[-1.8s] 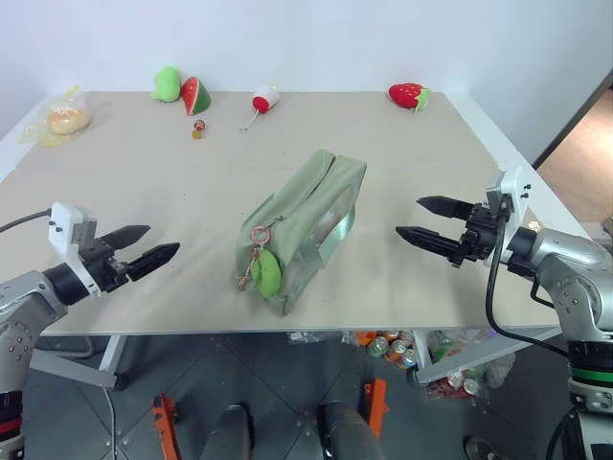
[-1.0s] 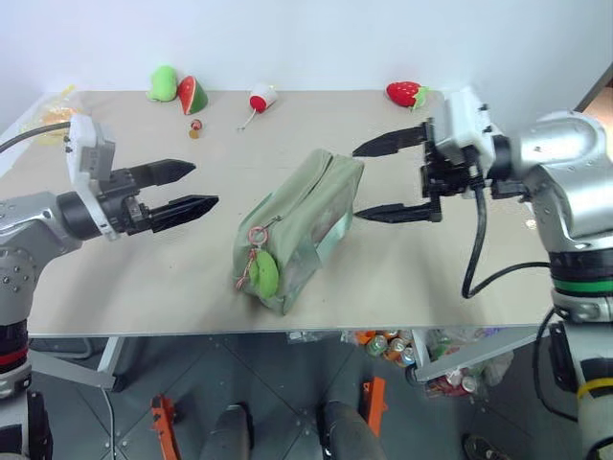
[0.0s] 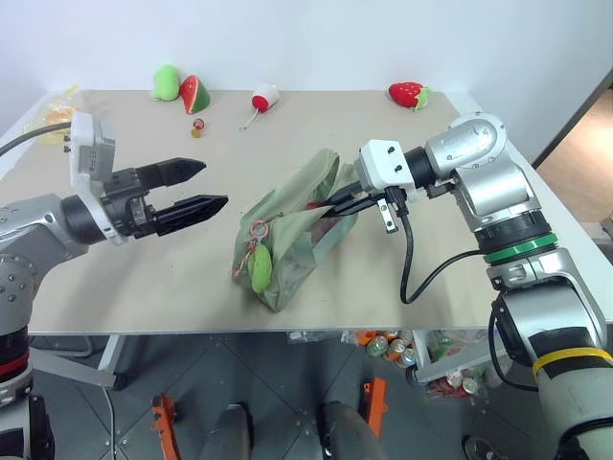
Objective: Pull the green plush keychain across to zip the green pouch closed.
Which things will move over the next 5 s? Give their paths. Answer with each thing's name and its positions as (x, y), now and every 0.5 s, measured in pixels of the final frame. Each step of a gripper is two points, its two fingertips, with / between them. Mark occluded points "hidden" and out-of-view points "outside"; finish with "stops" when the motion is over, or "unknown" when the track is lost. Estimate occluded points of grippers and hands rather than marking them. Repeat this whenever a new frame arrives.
green pouch with clear window: (297, 227) (292, 213) (304, 180) (282, 190) (275, 185) (273, 183) stops
green plush keychain: (259, 264) (254, 217) (234, 158) (204, 179) (197, 175) (193, 172) (190, 170) stops
left gripper: (206, 165)/(229, 198) (200, 165)/(224, 195) (193, 173)/(218, 199) (187, 125)/(214, 155) (185, 125)/(211, 152) (182, 123)/(208, 147) (174, 122)/(199, 141) (176, 124)/(200, 143) (193, 138)/(217, 159) (164, 158)/(192, 172) (148, 170)/(178, 179)
right gripper: (321, 204)/(322, 215) (313, 179)/(313, 183) (313, 149)/(311, 154) (279, 184)/(277, 188) (270, 174)/(266, 181) (272, 146)/(262, 159) (324, 145)/(312, 163) (349, 163)/(337, 183) (341, 172)/(333, 183) (338, 179)/(334, 183) (338, 181)/(334, 185)

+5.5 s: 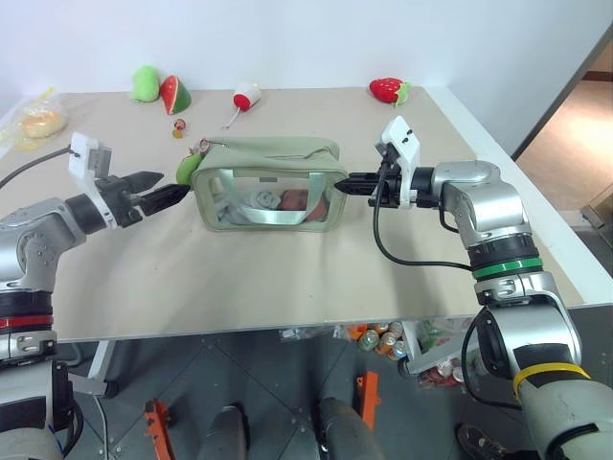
green plush keychain: (191, 167) (190, 166) (189, 165) (215, 82) (273, 123) (274, 136) (274, 139) (274, 139) (275, 138) (278, 139) (283, 141)
left gripper: (164, 174)/(191, 187) (175, 171)/(189, 178) (184, 165)/(186, 168) (207, 72)/(213, 78) (272, 105)/(279, 122) (231, 69)/(256, 103) (199, 115)/(223, 143) (192, 160)/(214, 180) (204, 175)/(215, 183) (212, 181)/(215, 183) (216, 186)/(219, 188)
right gripper: (338, 181)/(334, 185) (338, 181)/(334, 185) (338, 181)/(334, 185) (338, 181)/(334, 185) (339, 182)/(335, 186) (337, 182)/(333, 186) (336, 182)/(332, 186) (335, 183)/(331, 186) (336, 183)/(332, 187) (341, 179)/(328, 195) (333, 159)/(310, 187)

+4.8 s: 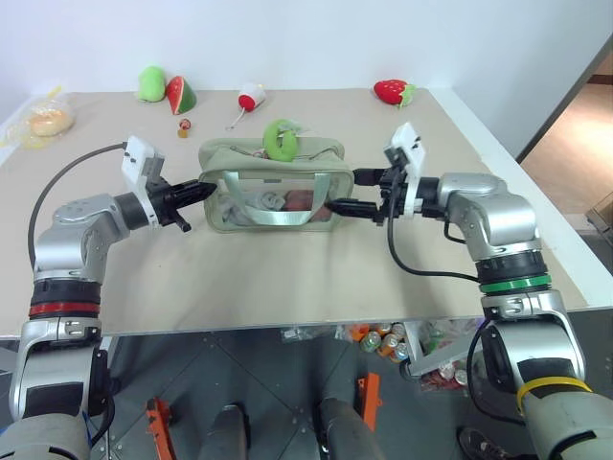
green plush keychain: (281, 141) (285, 141) (285, 142) (285, 141) (285, 141) (337, 123) (385, 118) (371, 180) (362, 217) (359, 210) (359, 209)
left gripper: (215, 185)/(217, 187) (218, 187)/(221, 189) (219, 190)/(222, 192) (220, 190)/(223, 192) (221, 190)/(224, 192) (223, 189)/(226, 191) (224, 190)/(227, 191) (223, 193)/(226, 195) (221, 195)/(226, 198) (202, 195)/(215, 202) (157, 216)/(179, 227)
right gripper: (347, 175)/(324, 204) (312, 135)/(288, 161) (298, 135)/(273, 160) (294, 141)/(281, 151) (292, 143)/(287, 147) (347, 120)/(341, 126) (398, 111)/(391, 120) (378, 178)/(374, 184) (373, 210)/(368, 220) (401, 185)/(385, 203) (417, 195)/(402, 211)

